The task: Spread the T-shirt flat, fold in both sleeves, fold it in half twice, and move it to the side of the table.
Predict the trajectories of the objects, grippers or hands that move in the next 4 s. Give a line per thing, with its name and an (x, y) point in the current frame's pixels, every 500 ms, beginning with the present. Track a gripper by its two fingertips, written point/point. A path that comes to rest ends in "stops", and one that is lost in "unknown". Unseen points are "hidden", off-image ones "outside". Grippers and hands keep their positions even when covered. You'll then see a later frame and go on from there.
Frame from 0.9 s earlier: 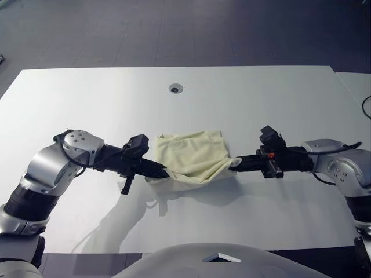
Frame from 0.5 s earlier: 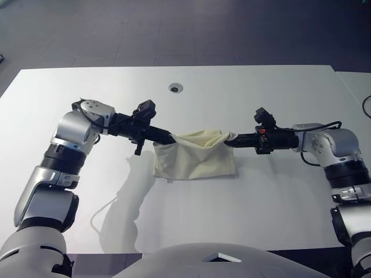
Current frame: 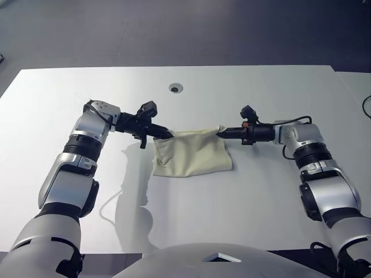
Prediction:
pale yellow T-shirt: (192, 153) (193, 149) (193, 149) (193, 149) (198, 142) (238, 125) (270, 122) (268, 142) (271, 143)
left gripper: (173, 135)/(173, 137) (160, 96)/(166, 109) (177, 125)/(184, 147) (178, 129)/(188, 153) (167, 101)/(182, 120) (152, 70)/(173, 85) (145, 71)/(169, 82) (92, 75)/(139, 73) (99, 81)/(143, 79)
right gripper: (217, 133)/(216, 134) (226, 98)/(219, 105) (203, 123)/(197, 140) (190, 128)/(185, 150) (195, 128)/(190, 152) (240, 121)/(225, 135) (274, 119)/(251, 119) (299, 104)/(259, 105) (285, 89)/(242, 89)

